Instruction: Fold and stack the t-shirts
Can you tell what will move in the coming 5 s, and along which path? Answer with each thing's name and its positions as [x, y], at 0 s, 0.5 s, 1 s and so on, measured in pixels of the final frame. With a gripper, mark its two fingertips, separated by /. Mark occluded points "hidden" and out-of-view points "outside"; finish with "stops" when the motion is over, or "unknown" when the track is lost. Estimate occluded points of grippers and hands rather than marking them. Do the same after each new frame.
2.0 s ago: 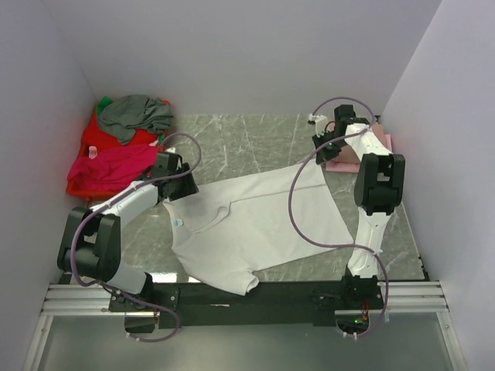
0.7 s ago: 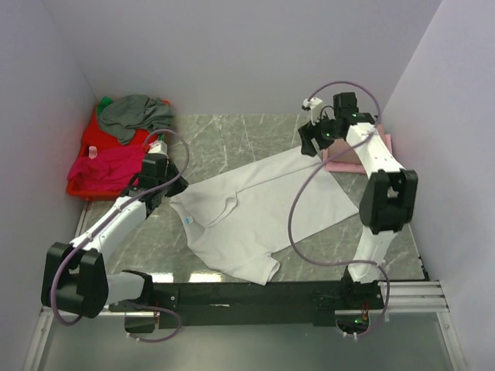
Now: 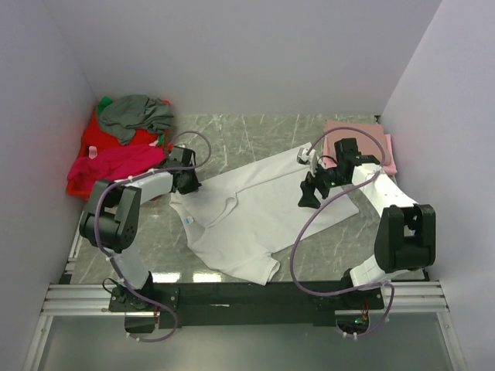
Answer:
white t-shirt: [259, 213] [258, 206] [253, 200] [250, 195] [250, 195] [251, 191] stops
robot's left gripper: [198, 188]/[198, 188] [199, 174]/[199, 174] [196, 161]/[196, 161] [157, 155]/[176, 152] [147, 187]/[167, 183] [152, 189]/[171, 184] [184, 206]/[196, 201] [230, 226]/[242, 230] [225, 223]/[232, 227] [228, 224]/[228, 224] [228, 227]/[228, 227]
robot's right gripper: [299, 204]/[305, 186] [298, 199]/[306, 180] [297, 200]/[304, 179] [259, 252]/[250, 231] [230, 258]/[223, 246] [217, 233]/[217, 232] [236, 208]/[239, 192] [277, 197]/[279, 182] [288, 197]/[291, 183] [291, 199]/[294, 184] [329, 218]/[330, 202]

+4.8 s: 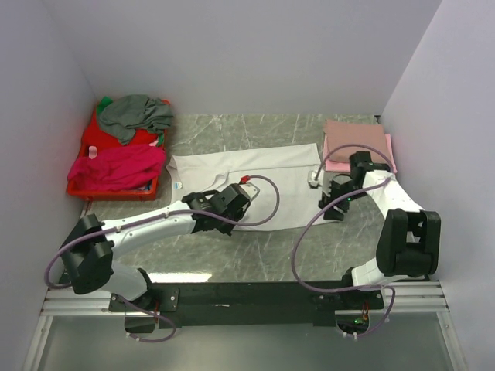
robot's left gripper: [229, 225]/[229, 225] [224, 234]/[224, 234] [221, 235]/[221, 235] [219, 234]/[219, 234] [217, 233]/[217, 233] [204, 242]/[204, 242] [202, 223]/[202, 223] [198, 212]/[198, 212] [198, 201]/[198, 201] [197, 190]/[197, 190] [201, 174]/[201, 174]
robot's right gripper: [323, 218]/[325, 202] [333, 226]/[332, 212] [334, 226]/[334, 213] [333, 223]/[333, 217] [334, 219]/[334, 219] [333, 218]/[333, 218] [332, 207]/[332, 207] [332, 203]/[332, 203] [331, 199]/[331, 199] [331, 192]/[331, 192] [332, 188]/[332, 188]

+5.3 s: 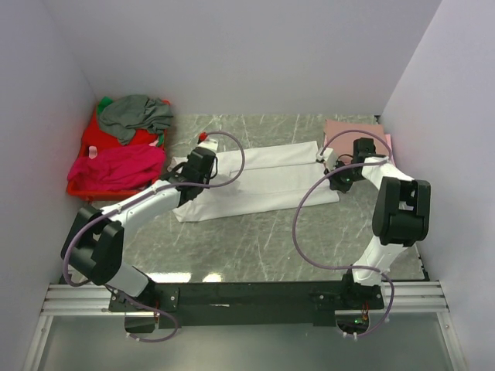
robot's left gripper: [200, 175]/[200, 175] [194, 171]/[194, 171] [194, 168]/[194, 168] [198, 161]/[198, 161] [199, 159]/[199, 159] [200, 158]/[200, 158] [193, 150]/[207, 156] [162, 174]/[186, 165] [179, 220]/[195, 203] [176, 217]/[187, 202] [175, 209]/[178, 204]
robot's right gripper: [331, 187]/[331, 187] [329, 179]/[329, 179] [327, 174]/[327, 174] [328, 174]/[328, 174] [328, 175]/[328, 175] [325, 175]/[331, 168] [319, 193]/[323, 183] [319, 209]/[321, 197] [323, 203]/[325, 191] stops

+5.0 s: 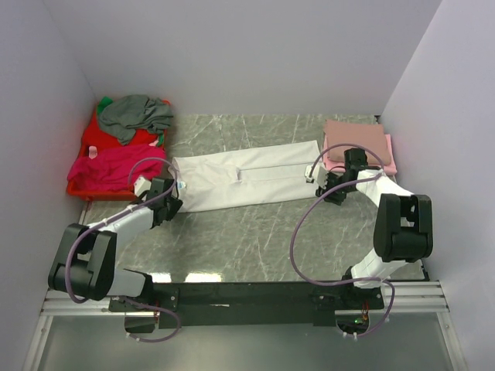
white t-shirt: [252, 177] [251, 177] [251, 179] [256, 194] [256, 196] [256, 196] [256, 195] [254, 190] [253, 184] [253, 184] [254, 191]
robot's left gripper: [175, 209]/[179, 204] [171, 204]/[172, 203] [171, 203]/[172, 202] [171, 203]/[172, 203] [163, 187]/[176, 176] [201, 157]/[208, 152] [199, 163]/[206, 157] [203, 152]/[210, 146] [212, 134]/[219, 127] [198, 104]/[211, 95] [157, 132]/[178, 123]
robot's right gripper: [325, 201]/[327, 189] [327, 199]/[327, 189] [328, 199]/[328, 199] [338, 236]/[337, 231] [321, 206]/[326, 192] [312, 200]/[319, 189] [313, 200]/[320, 189] [314, 200]/[321, 189] [288, 227]/[290, 213] [272, 229]/[276, 217] [272, 223]/[272, 223]

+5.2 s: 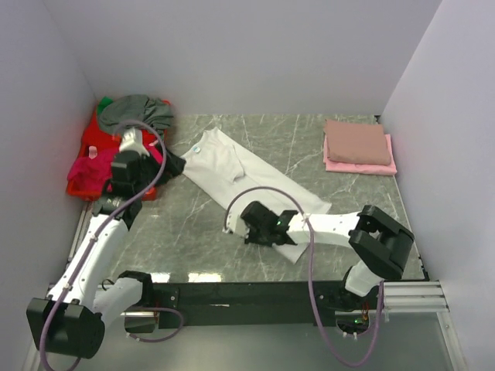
white t-shirt: [254, 194] [251, 209] [250, 208] [249, 203] [246, 197] [242, 191] stops
robot's left gripper: [163, 170]/[183, 160] [171, 194]/[189, 183] [186, 183]/[196, 176] [194, 157]/[197, 155] [194, 149]/[196, 148] [180, 153]/[201, 154] [243, 249]/[246, 263] [238, 251]/[240, 261] [234, 256]/[234, 257] stops
robot's right gripper: [261, 236]/[261, 236] [246, 231]/[248, 213] [260, 186]/[267, 177] [267, 181]/[274, 172] [276, 187]/[283, 175] [286, 199]/[290, 177] [303, 248]/[295, 227] [301, 248]/[293, 228] [291, 247]/[285, 233] [287, 243]/[287, 243] [285, 238]/[285, 236]

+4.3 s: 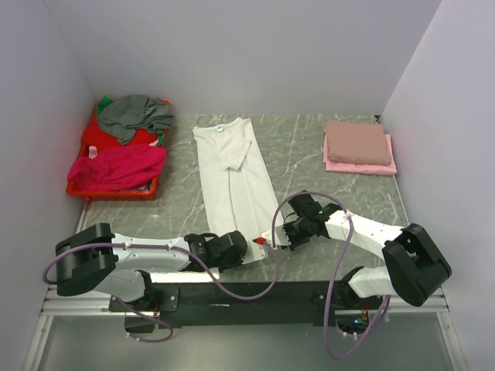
white t-shirt: [241, 192] [241, 193] [241, 195] [241, 196] [241, 196] [239, 187] [237, 178] [236, 172] stops
robot's left gripper: [233, 257]/[234, 258] [234, 254]/[234, 254] [235, 259]/[235, 260] [234, 260]/[234, 261] [234, 261]/[234, 261] [229, 243]/[229, 244] [217, 189]/[217, 189] [215, 175]/[215, 176] [203, 158]/[217, 176] [223, 179]/[231, 202] [217, 207]/[222, 227]
robot's right gripper: [287, 241]/[286, 239] [286, 235]/[286, 235] [294, 260]/[286, 242] [287, 261]/[280, 248] [279, 249]/[279, 249] [276, 226]/[276, 226] [261, 183]/[261, 183] [259, 168]/[259, 168] [255, 165]/[260, 152] [276, 197]/[274, 180] [276, 203]/[274, 186]

